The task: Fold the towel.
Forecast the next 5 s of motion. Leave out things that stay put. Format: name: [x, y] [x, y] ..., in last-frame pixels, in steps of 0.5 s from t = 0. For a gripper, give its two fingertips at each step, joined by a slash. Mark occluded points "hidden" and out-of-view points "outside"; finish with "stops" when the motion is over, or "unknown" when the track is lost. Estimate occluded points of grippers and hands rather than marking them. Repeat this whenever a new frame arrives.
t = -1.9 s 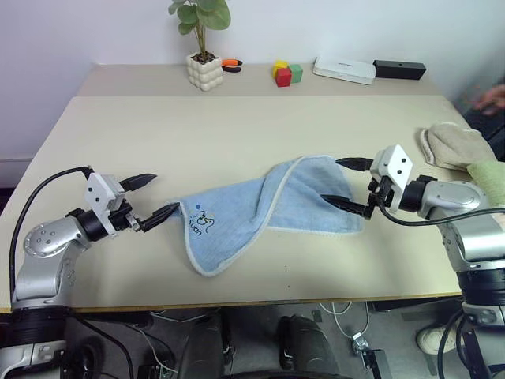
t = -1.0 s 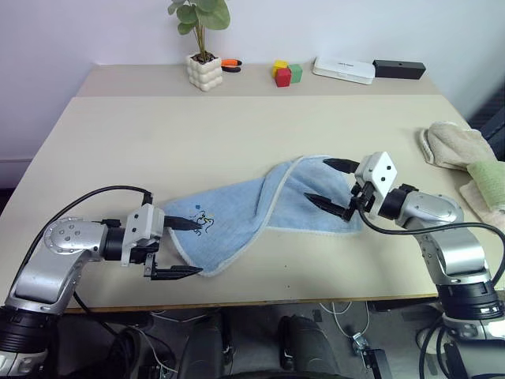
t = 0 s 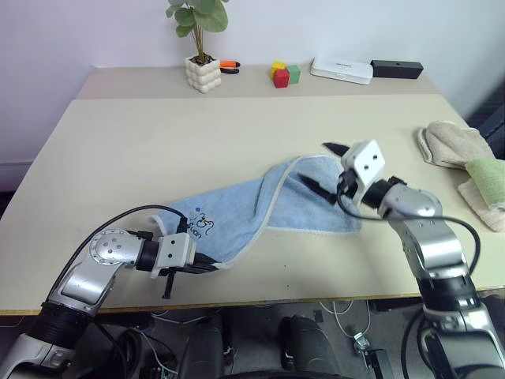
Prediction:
light blue towel: [264, 209] [265, 205] [266, 202] [264, 199] [250, 171] [236, 73] [238, 108] [244, 165] [247, 177] [252, 178] [252, 189]
left gripper: [219, 263]/[219, 268] [210, 234]/[212, 239] [204, 215]/[208, 220] [192, 200]/[196, 204] [142, 140]/[148, 143] [112, 41]/[117, 44] [130, 93]/[135, 98] [151, 157]/[156, 162] [157, 170]/[161, 175] [158, 172]/[163, 178] [151, 189]/[155, 195]
right gripper: [323, 144]/[297, 174] [324, 150]/[306, 163] [322, 154]/[312, 156] [322, 153]/[318, 155] [338, 127]/[335, 130] [356, 36]/[352, 39] [344, 89]/[338, 98] [332, 167]/[323, 185] [329, 191]/[324, 204] [331, 202]/[328, 208] [347, 216]/[346, 222]

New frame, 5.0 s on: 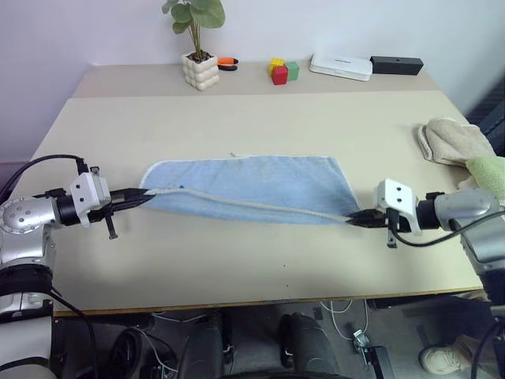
light blue towel: [252, 189] [249, 204] [241, 192] stops
left gripper: [151, 189]/[155, 195] [138, 205]/[143, 209] [134, 178]/[140, 181] [136, 166]/[143, 168] [150, 165]/[157, 167] [174, 162]/[180, 163] [199, 159]/[204, 159] [174, 160]/[178, 159] [149, 145]/[167, 152] [163, 146]/[181, 167] [175, 154]/[188, 182]
right gripper: [347, 216]/[346, 222] [356, 230]/[354, 235] [341, 181]/[339, 186] [332, 163]/[330, 168] [320, 165]/[318, 170] [301, 165]/[297, 169] [281, 166]/[276, 168] [306, 167]/[301, 170] [363, 163]/[343, 162] [369, 190]/[352, 181] [350, 208]/[343, 197]

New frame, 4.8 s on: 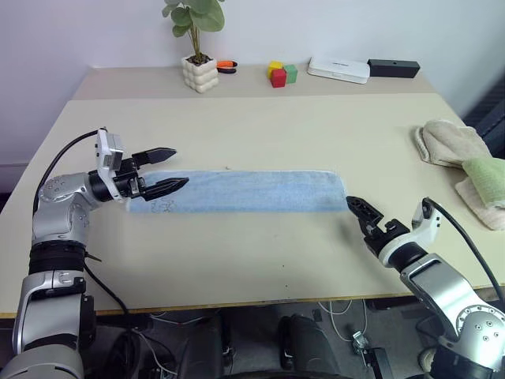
light blue towel: [240, 191] [240, 191] [246, 191] [255, 191] [245, 191] [235, 191] stops
left gripper: [177, 151]/[189, 179] [173, 158]/[187, 186] [171, 161]/[186, 189] [171, 158]/[187, 186] [171, 158]/[187, 185] [168, 162]/[185, 190] [166, 162]/[183, 190] [168, 159]/[184, 188] [169, 161]/[186, 188] [166, 162]/[185, 186] [160, 195]/[164, 212]
right gripper: [354, 209]/[346, 197] [344, 206]/[339, 197] [345, 202]/[342, 194] [348, 188]/[345, 182] [301, 179]/[297, 178] [257, 194]/[252, 199] [252, 189]/[241, 205] [263, 171]/[250, 190] [272, 171]/[262, 180] [275, 158]/[252, 177] [278, 161]/[261, 191]

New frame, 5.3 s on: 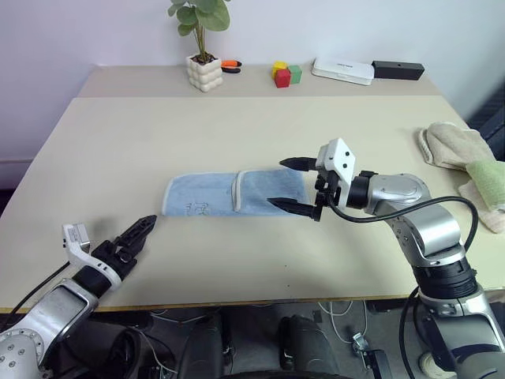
light blue towel: [234, 193] [239, 193] [245, 193] [263, 184] [277, 185] [281, 191] stops
left gripper: [156, 216]/[151, 227] [170, 196]/[163, 218] [183, 193]/[178, 201] [231, 144]/[229, 150] [294, 170]/[291, 174] [316, 190]/[309, 192] [322, 184]/[305, 178] [290, 166]/[287, 163] [268, 163]/[273, 162] [262, 169]/[267, 169] [240, 151]/[259, 164]
right gripper: [279, 163]/[267, 199] [275, 159]/[260, 195] [276, 154]/[260, 189] [323, 163]/[307, 194] [352, 157]/[331, 189] [355, 154]/[332, 184] [342, 142]/[318, 168] [306, 153]/[293, 164] [294, 170]/[288, 173] [307, 176]/[303, 179] [342, 154]/[314, 157]

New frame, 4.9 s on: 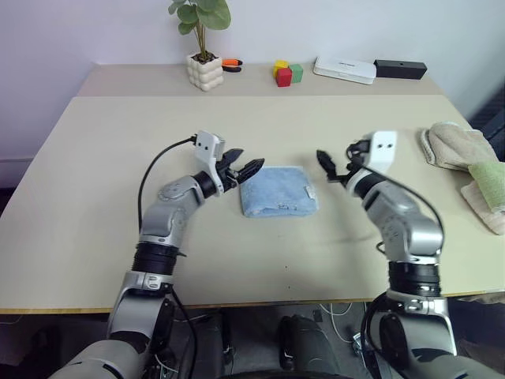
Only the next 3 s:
light blue towel: [279, 192] [279, 192] [275, 191] [316, 165] [387, 179] [408, 191] [405, 198]
left gripper: [243, 150]/[264, 159] [225, 155]/[239, 180] [218, 154]/[232, 182] [225, 147]/[241, 174] [247, 147]/[261, 173] [252, 158]/[259, 191] [254, 161]/[259, 194]
right gripper: [350, 146]/[318, 150] [310, 188]/[300, 183] [293, 195]/[288, 190] [334, 168]/[330, 162] [400, 191]/[399, 184] [417, 204]/[418, 197] [414, 208]/[423, 197]

